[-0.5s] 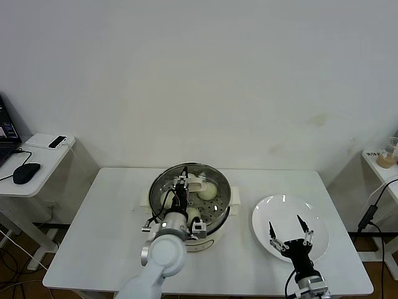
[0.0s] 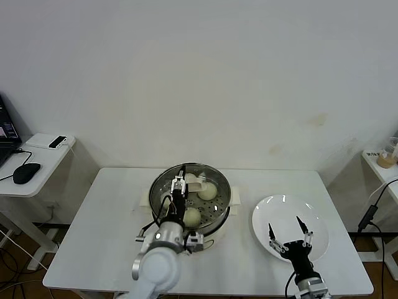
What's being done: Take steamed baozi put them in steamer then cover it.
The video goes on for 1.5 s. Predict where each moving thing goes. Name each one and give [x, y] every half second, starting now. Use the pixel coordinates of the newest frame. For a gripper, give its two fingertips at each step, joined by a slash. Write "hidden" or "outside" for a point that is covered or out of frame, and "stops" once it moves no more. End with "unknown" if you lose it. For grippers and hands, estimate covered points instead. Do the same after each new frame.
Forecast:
robot's left gripper: [180, 159]/[183, 176] [173, 166]/[184, 185] [116, 192]/[147, 202] [84, 220]/[117, 221]
robot's right gripper: [293, 209]/[266, 216] [295, 211]/[268, 218] [291, 216]/[265, 224] [291, 220]/[265, 227]

